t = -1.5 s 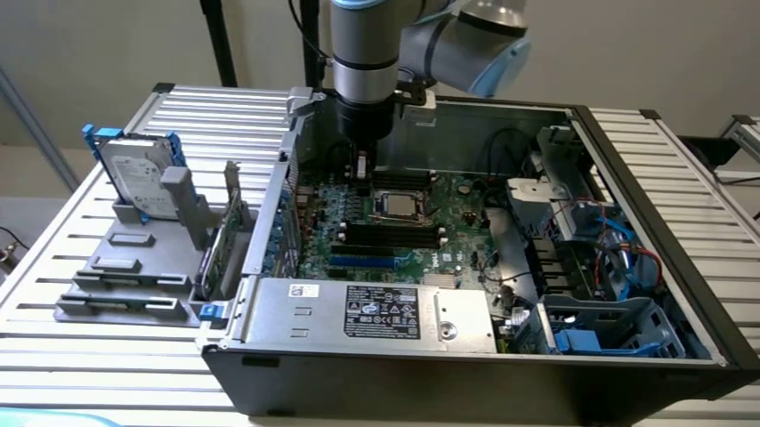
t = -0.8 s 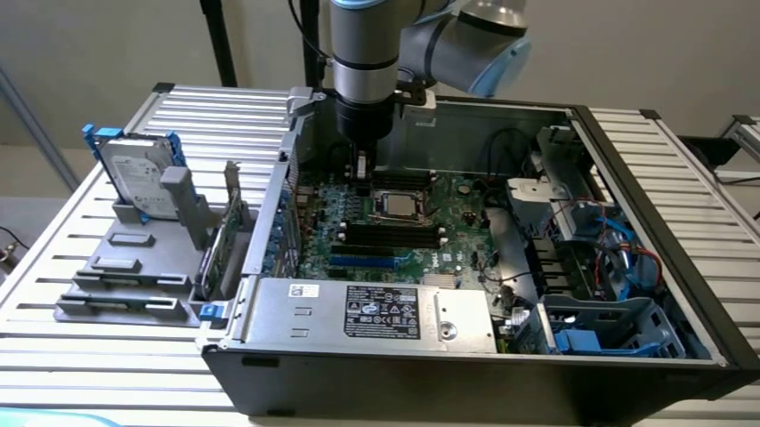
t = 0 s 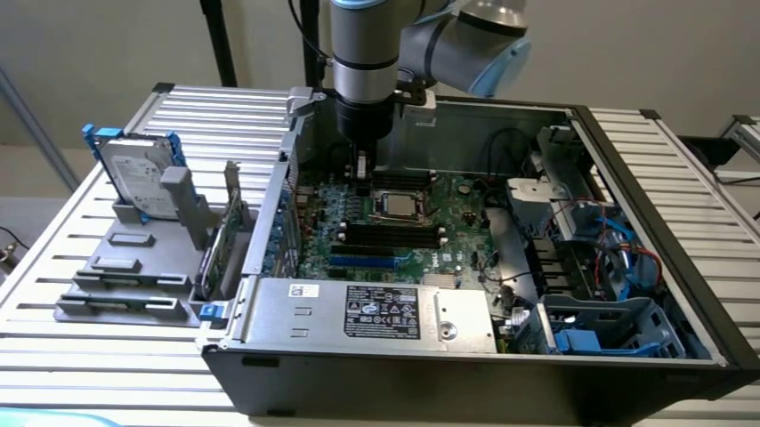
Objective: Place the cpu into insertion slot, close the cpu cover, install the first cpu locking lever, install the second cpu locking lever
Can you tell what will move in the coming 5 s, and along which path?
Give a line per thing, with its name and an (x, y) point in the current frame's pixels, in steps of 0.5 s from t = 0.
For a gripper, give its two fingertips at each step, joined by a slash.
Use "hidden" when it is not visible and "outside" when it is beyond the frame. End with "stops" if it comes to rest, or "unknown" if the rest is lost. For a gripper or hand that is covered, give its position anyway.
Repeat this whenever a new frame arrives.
gripper: (363, 194)/(363, 194) (366, 193)/(366, 193) (379, 191)/(379, 191) (393, 189)/(393, 189) (408, 187)/(408, 187) (423, 185)/(423, 185) (439, 183)/(439, 183) (454, 181)/(454, 181) (468, 183)/(468, 183) (469, 188)/(469, 187) (464, 191)/(464, 191)

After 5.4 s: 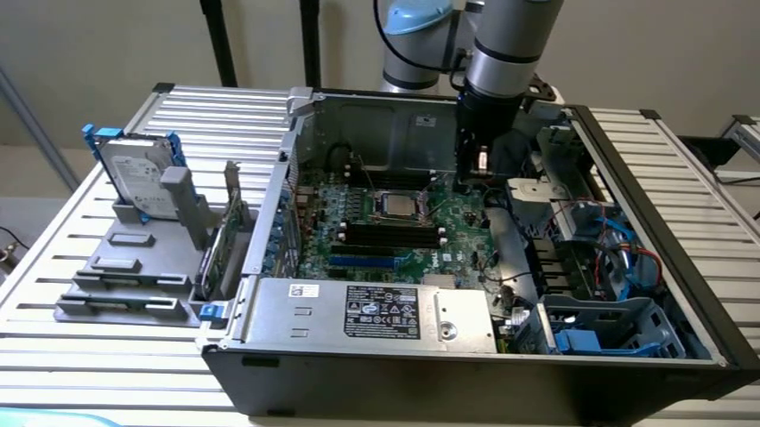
metal CPU socket cover: (438, 196) (434, 194) (429, 193) (423, 193) (418, 193) (412, 193) (407, 198) (401, 205) stops
gripper: (459, 192)/(459, 192) (452, 191)/(452, 191) (446, 190)/(446, 190) (438, 189)/(438, 188) (430, 188)/(429, 188) (419, 187)/(419, 187) (408, 188)/(408, 188) (395, 189)/(395, 189) (382, 191)/(382, 191) (378, 195)/(378, 195) (378, 200)/(378, 200)

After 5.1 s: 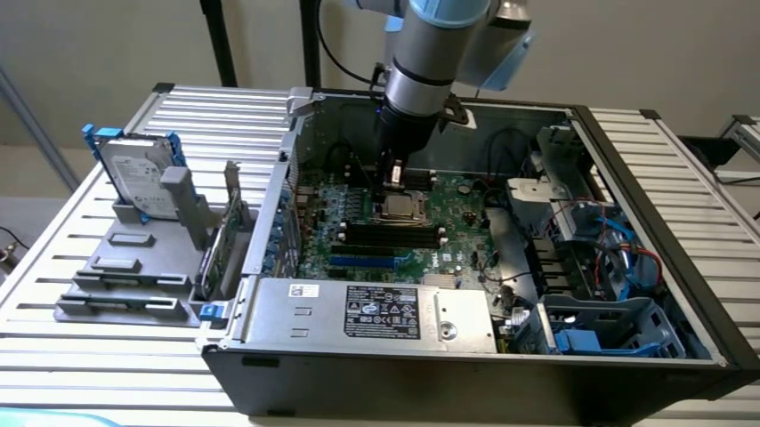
gripper: (378, 201)/(378, 201) (377, 205)/(377, 205) (377, 209)/(377, 209) (376, 209)/(376, 209) (375, 205)/(375, 204) (366, 203)/(366, 202) (355, 201)/(355, 201) stops

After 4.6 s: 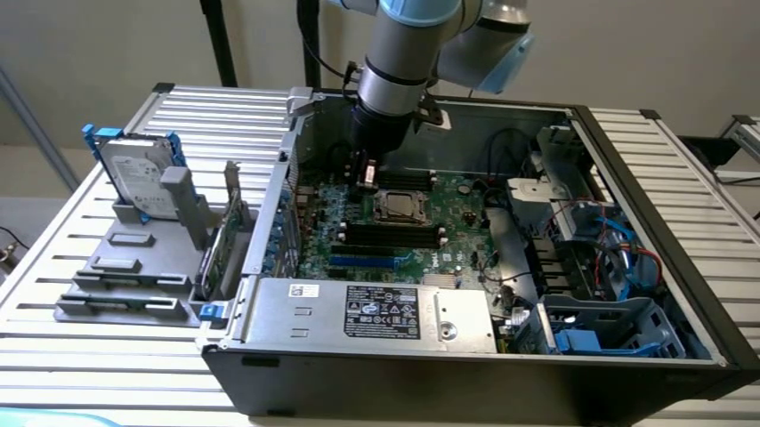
gripper: (355, 201)/(355, 200) (351, 199)/(351, 199) (350, 195)/(350, 195) (350, 191)/(350, 190) (351, 186)/(351, 186) (351, 182)/(351, 182) (351, 180)/(351, 179) stops

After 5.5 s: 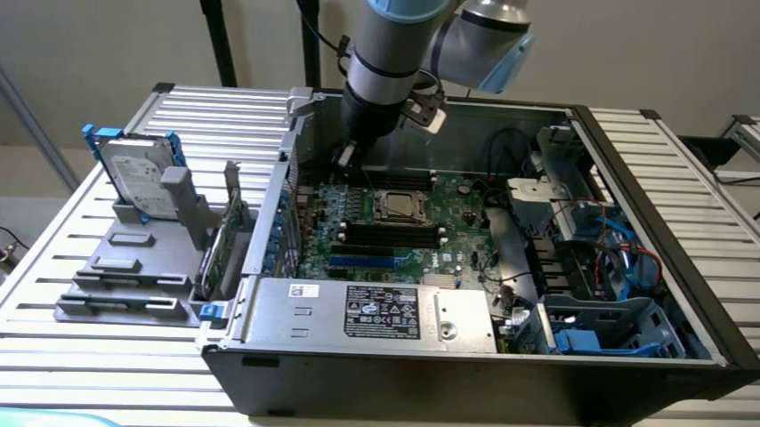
thin metal CPU locking lever: (366, 173) (366, 173) (366, 173) (366, 173) (367, 173) (367, 173) (368, 173) (369, 173) (370, 172) (377, 172) (382, 172)
gripper: (352, 174)/(353, 174) (351, 173)/(351, 172) (350, 171)/(350, 170) (350, 169)/(350, 168) (351, 167)/(351, 166) (352, 165)/(352, 164) (354, 163)/(354, 162) (356, 161)/(356, 161) (359, 160)/(359, 160) (367, 160)/(367, 160) (380, 161)/(380, 161)

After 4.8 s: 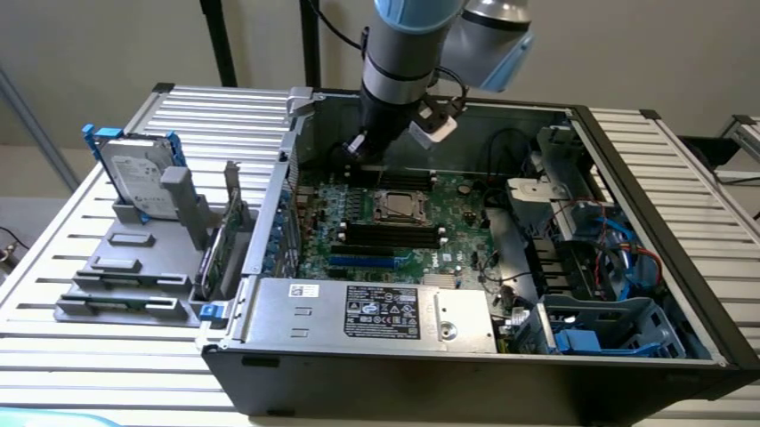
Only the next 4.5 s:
gripper: (374, 161)/(374, 161) (385, 161)/(386, 161) (386, 163)/(386, 162) (384, 167)/(384, 167) (381, 172)/(381, 171) (379, 176)/(380, 176) (379, 180)/(379, 180) stops

